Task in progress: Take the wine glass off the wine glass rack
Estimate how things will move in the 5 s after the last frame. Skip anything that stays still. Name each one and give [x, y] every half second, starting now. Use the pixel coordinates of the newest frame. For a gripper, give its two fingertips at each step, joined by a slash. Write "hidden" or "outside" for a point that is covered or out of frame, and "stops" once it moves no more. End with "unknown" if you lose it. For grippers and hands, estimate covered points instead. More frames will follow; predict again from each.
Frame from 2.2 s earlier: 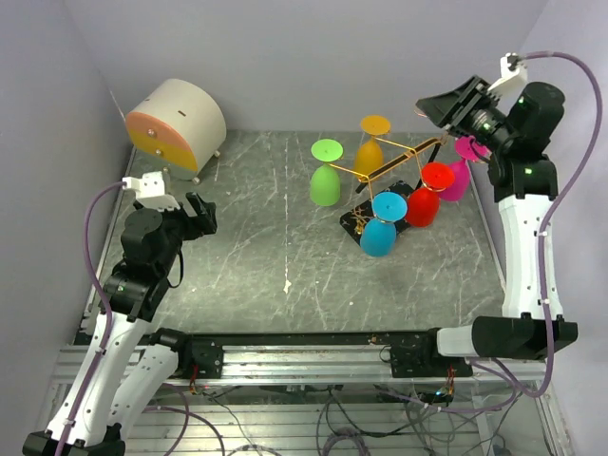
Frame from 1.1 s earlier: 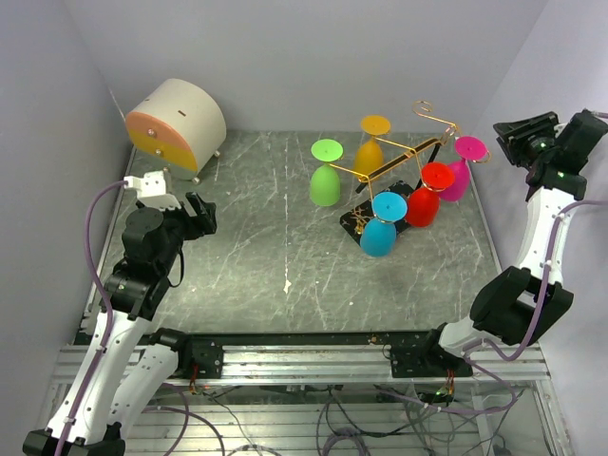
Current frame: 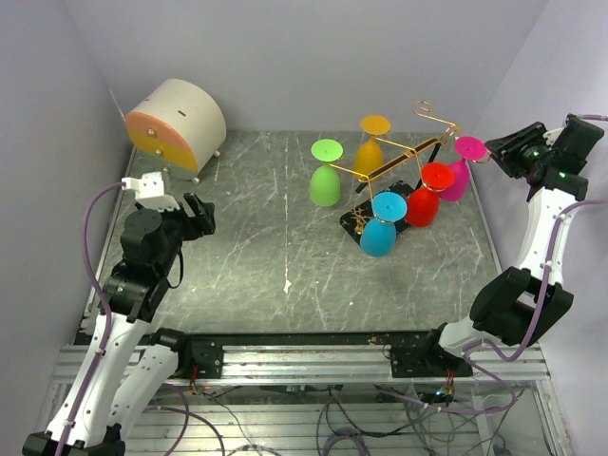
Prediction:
pink wine glass: [458, 174] [458, 174] [458, 174] [458, 174] [466, 173] [476, 173] [483, 174] [481, 177] [476, 176] [479, 169] [484, 144]
robot's right gripper: [487, 143]/[492, 152] [486, 142]/[491, 150] [489, 125]/[496, 136] [475, 129]/[481, 138] [473, 129]/[480, 137] [474, 134]/[480, 141] [476, 140]/[481, 146] [468, 147]/[473, 153] [472, 153]/[472, 154] [476, 140]/[477, 141] [492, 121]/[493, 122]

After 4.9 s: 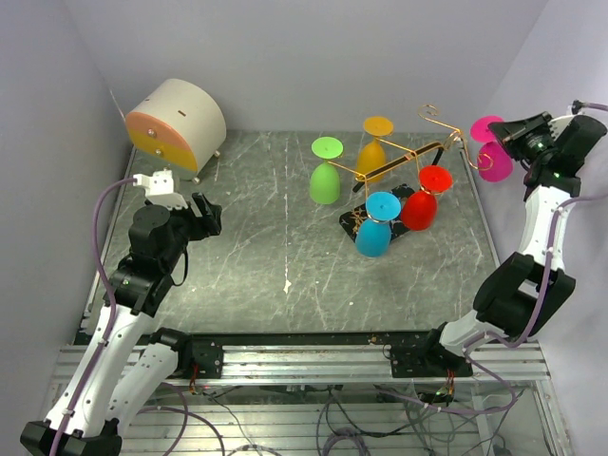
pink wine glass: [492, 154] [427, 70] [345, 123] [291, 171] [287, 198] [280, 207] [275, 219] [274, 219] [272, 220] [273, 221] [275, 228]
robot's left gripper: [192, 209]/[219, 207] [191, 209]/[219, 207] [175, 212]/[204, 203] [188, 227]/[212, 213] [235, 260]/[249, 243] [236, 266]/[246, 248] [230, 261]/[238, 244] [231, 259]/[239, 241] [236, 263]/[241, 249] [243, 259]/[243, 258] [243, 258]/[243, 258]
robot's right gripper: [491, 125]/[491, 126] [412, 49]/[413, 49] [266, 144]/[267, 143] [259, 225]/[260, 224] [261, 238]/[262, 237] [258, 249]/[258, 248] [252, 264]/[253, 263] [251, 262]/[252, 261] [248, 262]/[249, 261] [247, 264]/[247, 263] [245, 270]/[248, 264]

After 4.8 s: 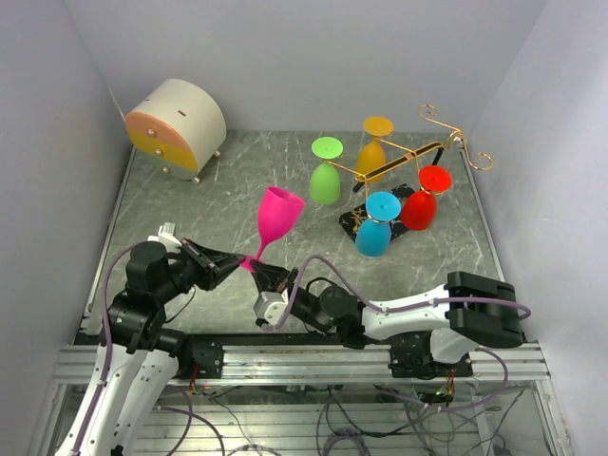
pink wine glass: [275, 220] [274, 234] [269, 233] [265, 234] [262, 235] [257, 236] [256, 235] [248, 224] [218, 190] [216, 200] [220, 215]
robot's left gripper: [244, 258]/[244, 258] [241, 260]/[241, 260] [235, 259]/[235, 259] [226, 254]/[226, 254] [218, 254]/[218, 254] [212, 254]/[212, 254] [210, 253]/[210, 253] [201, 253]/[203, 251] [144, 251]/[152, 245] [158, 236]/[167, 233] [158, 239]/[166, 235]
robot's right gripper: [247, 264]/[248, 263] [251, 275]/[260, 253] [274, 275]/[283, 248] [252, 213]/[268, 192] [296, 151]/[307, 143] [285, 194]/[291, 187] [277, 206]/[281, 200] [263, 211]/[264, 210] [229, 170]/[230, 169] [224, 198]/[224, 197] [233, 204]/[234, 204]

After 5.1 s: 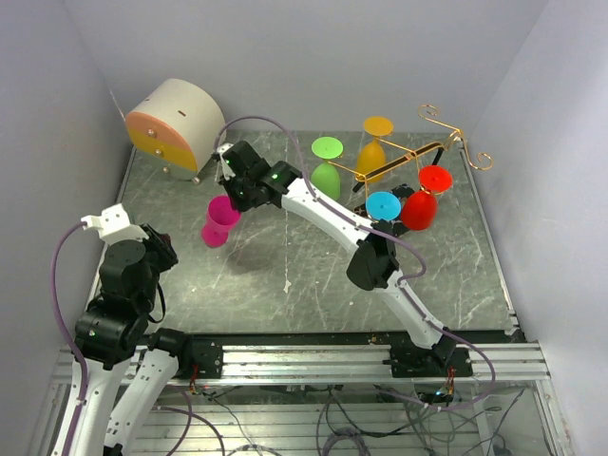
pink wine glass: [220, 218] [219, 217] [214, 214] [209, 213] [205, 212] stops
robot's right gripper: [234, 207]/[235, 206] [232, 207]/[235, 205] [222, 197]/[230, 192] [215, 180]/[224, 174] [217, 193]/[225, 186] [222, 196]/[235, 185] [262, 216]/[284, 196] [347, 149]/[380, 140] [429, 133]/[459, 140] [455, 148]/[466, 154] [454, 174]/[463, 186]

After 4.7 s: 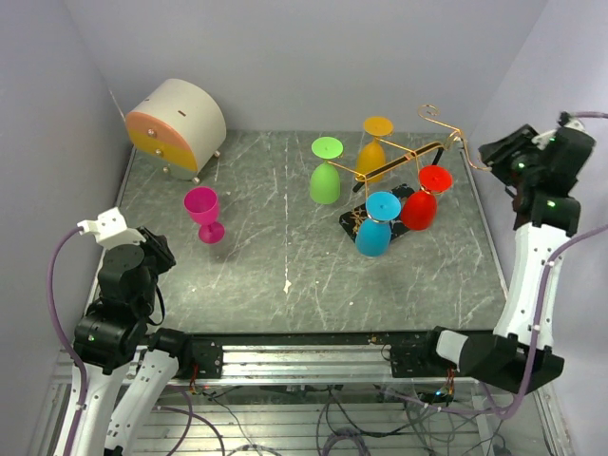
robot's left gripper: [154, 240]/[163, 237] [155, 241]/[163, 237] [155, 241]/[163, 237] [156, 241]/[164, 238] [158, 242]/[166, 239] [159, 243]/[167, 240] [174, 240]/[184, 238] [182, 238]/[198, 234] [177, 248]/[209, 246] [166, 245]/[200, 241] [177, 250]/[209, 250]
robot's right gripper: [481, 147]/[490, 155] [446, 182]/[455, 193] [449, 179]/[460, 189] [454, 204]/[482, 221] [421, 235]/[448, 248] [431, 234]/[472, 228] [428, 229]/[464, 230] [425, 233]/[462, 233] [413, 238]/[447, 233] [409, 239]/[443, 233] [408, 240]/[441, 233]

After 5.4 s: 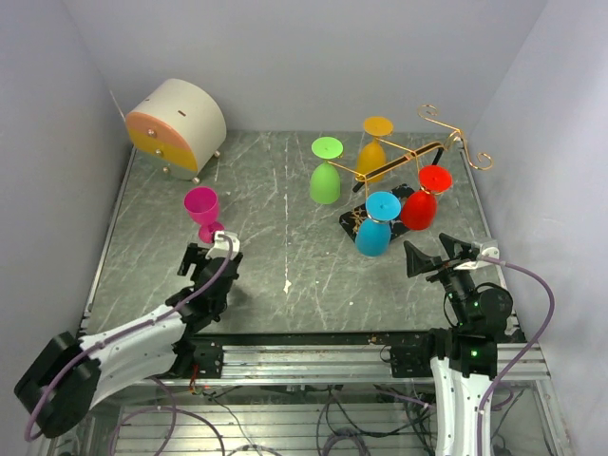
robot's left gripper: [189, 252]/[218, 257] [181, 248]/[212, 248] [185, 256]/[216, 258] [185, 255]/[216, 257] [171, 259]/[202, 255] stops
robot's right gripper: [407, 240]/[440, 233] [407, 240]/[440, 233] [405, 241]/[438, 233] [405, 241]/[438, 233] [411, 235]/[443, 233] [404, 248]/[433, 248] [402, 258]/[431, 255] [395, 271]/[423, 266] [398, 279]/[428, 274] [396, 282]/[425, 277] [396, 282]/[424, 278]

